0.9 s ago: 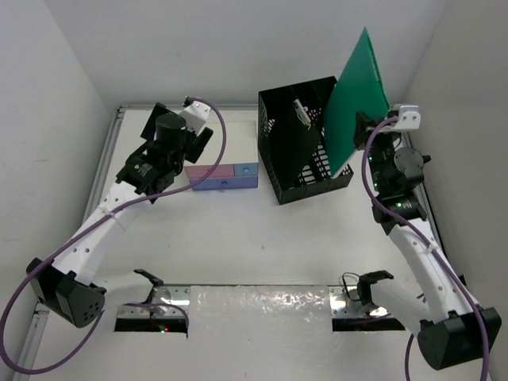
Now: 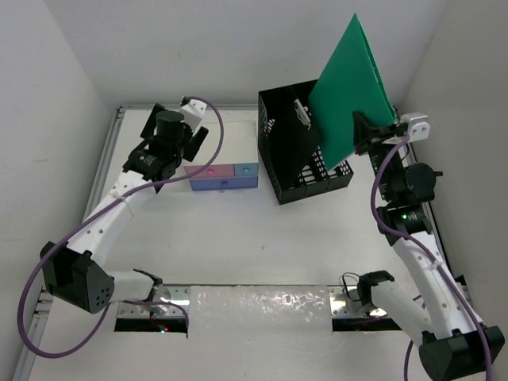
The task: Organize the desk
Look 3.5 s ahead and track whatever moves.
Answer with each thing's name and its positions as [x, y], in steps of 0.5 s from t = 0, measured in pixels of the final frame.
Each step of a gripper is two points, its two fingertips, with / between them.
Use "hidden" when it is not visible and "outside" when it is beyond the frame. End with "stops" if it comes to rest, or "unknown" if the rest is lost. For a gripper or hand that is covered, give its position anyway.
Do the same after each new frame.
green folder: [348, 95] [330, 113] [323, 124] [324, 128] stops
robot's left gripper: [155, 126]/[186, 141] [150, 126]/[181, 140] [150, 125]/[180, 140] [139, 129]/[169, 141] [118, 168]/[149, 172] [118, 183]/[149, 186] stops
robot's right gripper: [357, 111]/[359, 110] [331, 122]/[334, 122] [319, 138]/[321, 137] [332, 132]/[364, 131] [374, 201]/[400, 215] [375, 203]/[401, 218] [360, 159]/[376, 165] [339, 172]/[344, 174]

